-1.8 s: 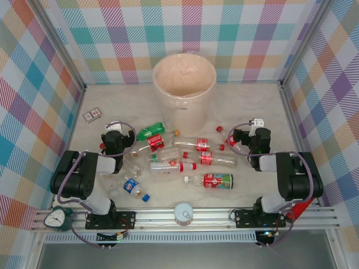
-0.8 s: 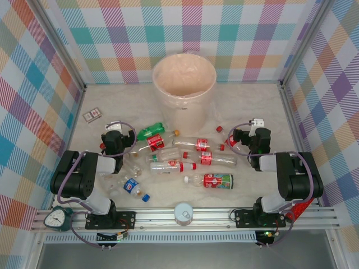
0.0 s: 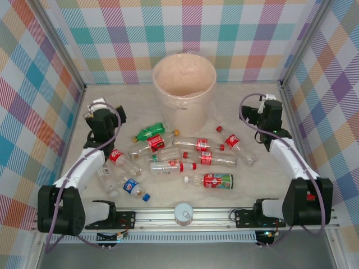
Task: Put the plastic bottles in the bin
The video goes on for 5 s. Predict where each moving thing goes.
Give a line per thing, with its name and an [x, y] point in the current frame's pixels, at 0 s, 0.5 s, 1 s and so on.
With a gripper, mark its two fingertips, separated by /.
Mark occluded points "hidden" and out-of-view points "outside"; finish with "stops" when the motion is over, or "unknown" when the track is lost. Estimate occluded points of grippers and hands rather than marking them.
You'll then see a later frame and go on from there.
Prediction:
red-capped cola bottle: [238, 147] [238, 147] [237, 146] [237, 146] [239, 142] [256, 106] [236, 82] [207, 63] [191, 65] [184, 81] [183, 95]
robot's left gripper: [96, 115]/[116, 108] [107, 101]/[127, 95] [132, 96]/[145, 88] [148, 95]/[159, 86] [151, 95]/[162, 87] [153, 96]/[163, 88] [154, 95]/[164, 87] [156, 95]/[165, 88] stops
robot's right gripper: [245, 109]/[265, 112] [237, 135]/[255, 139] [229, 143]/[246, 144] [229, 143]/[243, 143] [232, 141]/[243, 141] [252, 103]/[263, 105] [237, 62]/[247, 64] [200, 54]/[209, 55] [182, 67]/[190, 66] [179, 87]/[189, 85] [178, 88]/[192, 84]

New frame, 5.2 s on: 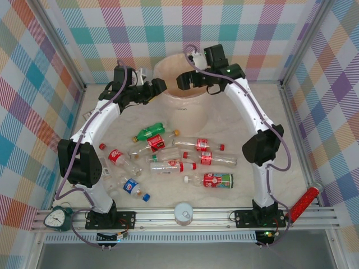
white bin with liner: [185, 92] [185, 92] [185, 92] [185, 92] [185, 92] [185, 92] [185, 92] [185, 92] [188, 93] [192, 94] [196, 95]
bottle with red and green label: [210, 180] [210, 180] [210, 180] [210, 180] [211, 184] [212, 184] [216, 165] [224, 102] [217, 90] [205, 92] [193, 95]
robot's left gripper: [158, 95]/[168, 88] [158, 95]/[168, 88] [158, 96]/[168, 89] [158, 96]/[168, 89] [158, 96]/[168, 89] [158, 96]/[168, 89] [158, 96]/[168, 89] [159, 96]/[168, 88] [159, 95]/[168, 88] [162, 95]/[171, 87] [169, 94]/[179, 87]
robot's right gripper: [178, 83]/[193, 79] [200, 93]/[219, 82] [200, 165]/[213, 154] [196, 186]/[207, 172] [197, 190]/[205, 177] [198, 186]/[204, 176] [197, 166]/[204, 157] [220, 83]/[231, 78] [194, 43]/[204, 40] [183, 76]/[191, 74] [184, 91]/[192, 88]

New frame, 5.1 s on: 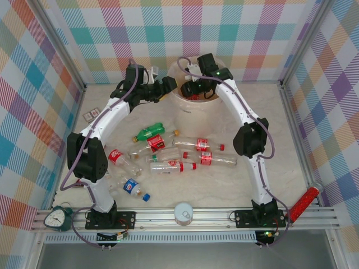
bottle with red and green label: [191, 95] hidden [189, 102] stops
red-capped cola bottle: [211, 159] [211, 159] [211, 159] [211, 159] [211, 159] [211, 159] [216, 156] [215, 142] [213, 110] [204, 96] [195, 83]
robot's right gripper: [183, 93]/[192, 89] [183, 86]/[198, 78] [202, 93]/[220, 78] [202, 157]/[214, 143] [203, 162]/[213, 150] [205, 166]/[215, 156] [209, 161]/[217, 153] [209, 148]/[217, 138] [205, 111]/[214, 103] [198, 78]/[208, 72] [186, 73]/[195, 68]

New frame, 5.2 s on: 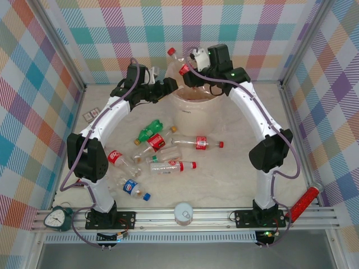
red-capped cola bottle: [192, 77] [196, 83] [200, 89] [201, 93] [200, 95] stops
robot's left gripper: [168, 95]/[178, 88] [168, 95]/[178, 88] [168, 95]/[178, 88] [164, 97]/[178, 89] [144, 90]/[164, 85] [102, 152]/[125, 142] [92, 176]/[110, 162] [93, 176]/[107, 163] [96, 178]/[110, 165] [99, 180]/[110, 169] [98, 178]/[107, 170]
robot's right gripper: [185, 78]/[193, 73] [186, 95]/[195, 90] [183, 95]/[198, 86] [188, 83]/[204, 72] [197, 80]/[217, 70] [198, 83]/[218, 75] [197, 85]/[217, 77] [201, 87]/[221, 80] [208, 88]/[228, 80] stops

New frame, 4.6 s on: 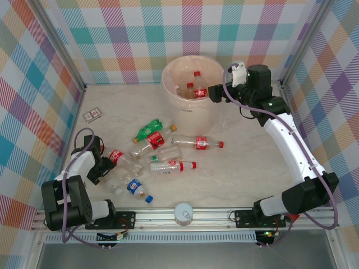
clear white-capped bottle: [106, 176] [104, 173] [98, 154] [107, 104] [139, 74] [160, 65] [173, 65] [184, 77] [192, 88] [194, 91] [194, 92]
robot's left gripper: [99, 180]/[110, 170] [96, 177]/[105, 168] [84, 158]/[92, 147] [100, 99]/[108, 90] [139, 69]/[148, 62] [162, 61]/[172, 55] [169, 53]/[179, 48] [182, 73]/[193, 73] [186, 86]/[199, 88] [184, 86]/[201, 89] [183, 69]/[203, 71]
robot's right gripper: [211, 88]/[231, 81] [210, 88]/[229, 82] [214, 86]/[233, 81] [224, 87]/[237, 92] [223, 89]/[234, 100] [217, 94]/[227, 105] [213, 93]/[223, 104] stops

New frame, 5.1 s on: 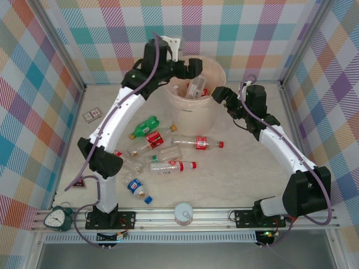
blue-capped Pepsi bottle: [136, 188] [136, 188] [136, 188] [136, 188] [134, 190] [132, 190] [131, 173] [133, 130] [149, 67] [182, 49] [194, 80]
robot's left gripper: [180, 61]/[200, 64] [139, 92]/[162, 92] [119, 162]/[138, 154] [122, 192]/[137, 180] [129, 197]/[142, 184] [129, 197]/[139, 188] [130, 179]/[140, 171] [126, 128]/[136, 123] [147, 64]/[155, 60] [182, 48]/[190, 47] [198, 83]/[205, 84]

